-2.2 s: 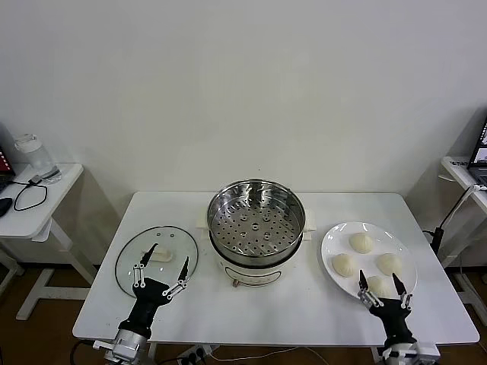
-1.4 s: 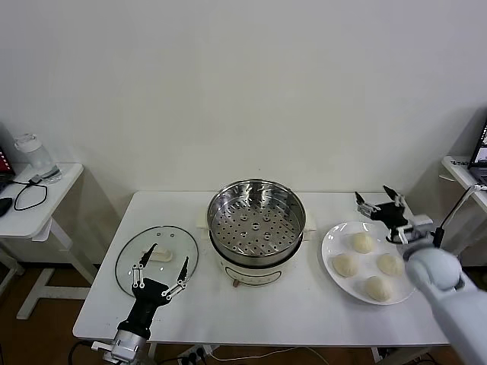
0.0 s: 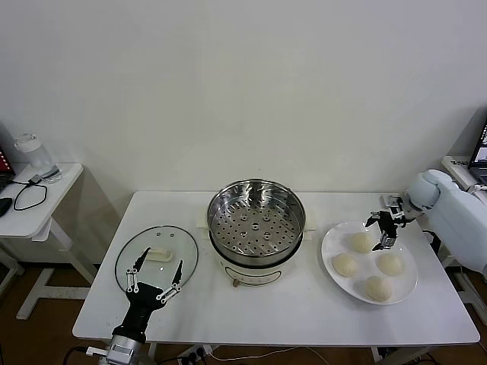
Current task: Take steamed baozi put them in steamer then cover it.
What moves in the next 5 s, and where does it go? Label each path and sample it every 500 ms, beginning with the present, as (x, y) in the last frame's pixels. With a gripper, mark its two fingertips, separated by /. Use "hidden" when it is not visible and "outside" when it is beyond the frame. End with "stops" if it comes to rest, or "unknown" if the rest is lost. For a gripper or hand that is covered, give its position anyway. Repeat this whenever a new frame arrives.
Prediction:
white baozi: (361, 243) (361, 243) (362, 243) (362, 233) (330, 183) (298, 183) (267, 196) (253, 204) (252, 208) stops
robot's left gripper: (149, 251)/(183, 264) (146, 251)/(180, 264) (145, 252)/(179, 265) (143, 250)/(177, 262) (146, 247)/(180, 260) (145, 245)/(179, 257) (140, 244)/(175, 256) (140, 245)/(175, 257) (139, 243)/(174, 255) (144, 243)/(179, 256) (143, 245)/(179, 257)
robot's right gripper: (367, 226)/(373, 250) (359, 229)/(366, 252) (359, 232)/(365, 252) (357, 218)/(364, 237) (315, 168)/(331, 186) (265, 175)/(287, 185) (245, 198)/(268, 202) (241, 207)/(266, 212) (251, 195)/(276, 207) (318, 184)/(332, 209) (346, 230)/(355, 255)

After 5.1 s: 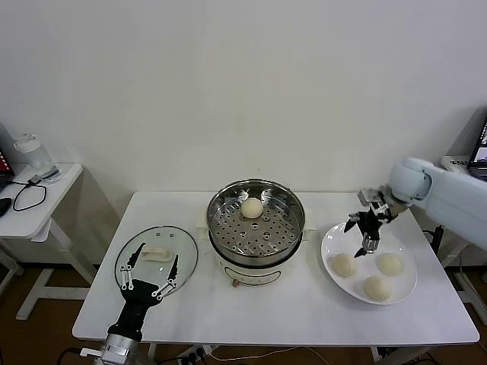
white baozi: (345, 265) (345, 265) (345, 265) (347, 246) (341, 221) (294, 203) (249, 208) (237, 222) (231, 228) stops
robot's left gripper: (143, 246)/(178, 258) (138, 246)/(173, 257) (136, 245)/(172, 257) (134, 244)/(169, 256) (135, 242)/(171, 254) (141, 241)/(176, 253) (142, 242)/(177, 254) (139, 241)/(174, 253) (134, 238)/(170, 249) (133, 238)/(170, 249) (140, 241)/(176, 253)
robot's right gripper: (347, 235)/(356, 261) (347, 250)/(355, 275) (341, 253)/(348, 276) (342, 248)/(348, 268) (335, 204)/(343, 223) (276, 190)/(285, 208) (240, 206)/(250, 224) (230, 217)/(240, 234) (223, 219)/(235, 240) (237, 204)/(251, 228) (325, 195)/(339, 221)

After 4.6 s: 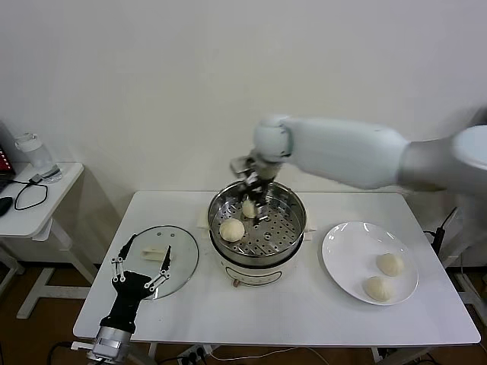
white baozi: (377, 287) (377, 287) (377, 287) (377, 287) (377, 287) (373, 268) (333, 252) (294, 237) (269, 232) (267, 243) (266, 242)
robot's left gripper: (134, 238)/(171, 250) (141, 241)/(177, 254) (140, 244)/(176, 256) (140, 246)/(175, 258) (137, 245)/(173, 257) (137, 245)/(172, 257) (138, 245)/(174, 258) (137, 244)/(173, 256) (136, 244)/(172, 256) stops
robot's right gripper: (250, 198)/(264, 222) (340, 205)/(354, 231) (370, 252)/(385, 279) (374, 272)/(389, 299) (372, 275)/(385, 300) (364, 251)/(377, 274) (311, 198)/(331, 216) (266, 217)/(292, 224) (255, 235)/(280, 234) (255, 246)/(281, 242) (253, 239)/(283, 235)

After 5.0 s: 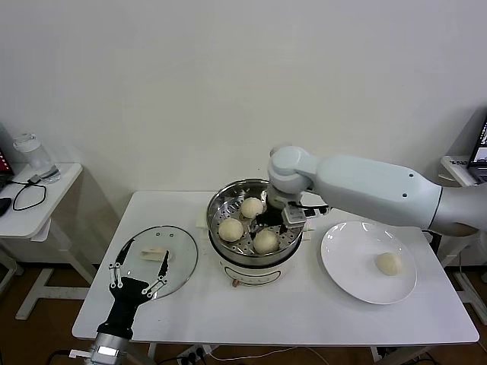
white baozi: (390, 264) (390, 264) (390, 264) (390, 264) (390, 264) (390, 264) (391, 259) (353, 210) (305, 199) (285, 205) (282, 214)
robot's right gripper: (253, 239)/(283, 235) (292, 189)/(316, 208) (371, 199)/(380, 225) (390, 237)/(396, 262) (389, 246)/(395, 271) (389, 251)/(395, 275) (389, 246)/(395, 266) (351, 196)/(361, 216) (297, 188)/(309, 206) (280, 197)/(291, 214) (278, 206)/(289, 223)

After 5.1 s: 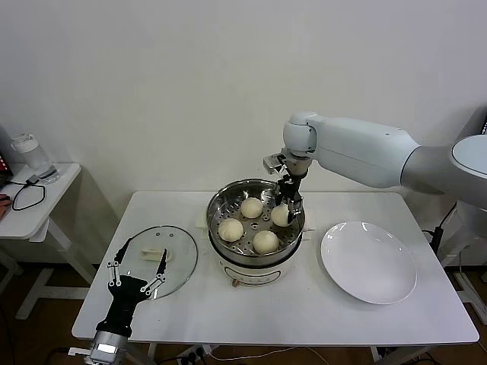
robot's left gripper: (130, 242)/(167, 253) (129, 241)/(166, 252) (129, 238)/(166, 250) (117, 224)/(157, 235) (116, 222)/(152, 236) (124, 242)/(148, 258) (139, 256)/(152, 272) (147, 250)/(156, 265) (149, 243)/(156, 257) (152, 237)/(159, 251) (154, 234)/(160, 248)
robot's right gripper: (279, 206)/(291, 223) (278, 204)/(292, 225) (265, 192)/(279, 216) (261, 132)/(251, 161) (350, 130)/(319, 142) (398, 196)/(366, 195) (397, 227)/(365, 224) (393, 238)/(361, 234) (391, 240)/(360, 236) stops

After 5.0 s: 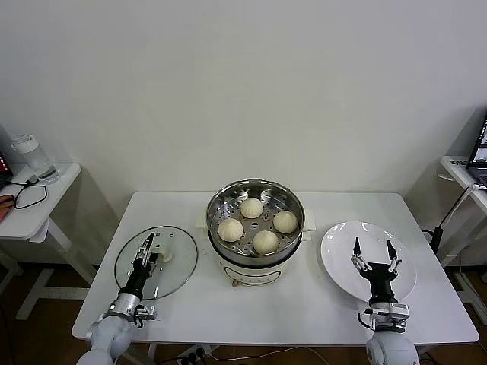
glass lid with cream handle: (156, 262) (156, 262) (146, 252) (123, 205) (191, 195) (236, 206) (257, 211) (258, 213) (256, 216) stops
robot's left gripper: (154, 235)/(159, 248) (155, 241)/(157, 245) (146, 234)/(147, 236) (111, 181)/(113, 183) (178, 169)/(180, 171) (229, 181)/(230, 184) (251, 183)/(252, 186) (256, 185)/(257, 188) (256, 189)/(257, 192) (255, 191)/(255, 194) (254, 193)/(254, 196)

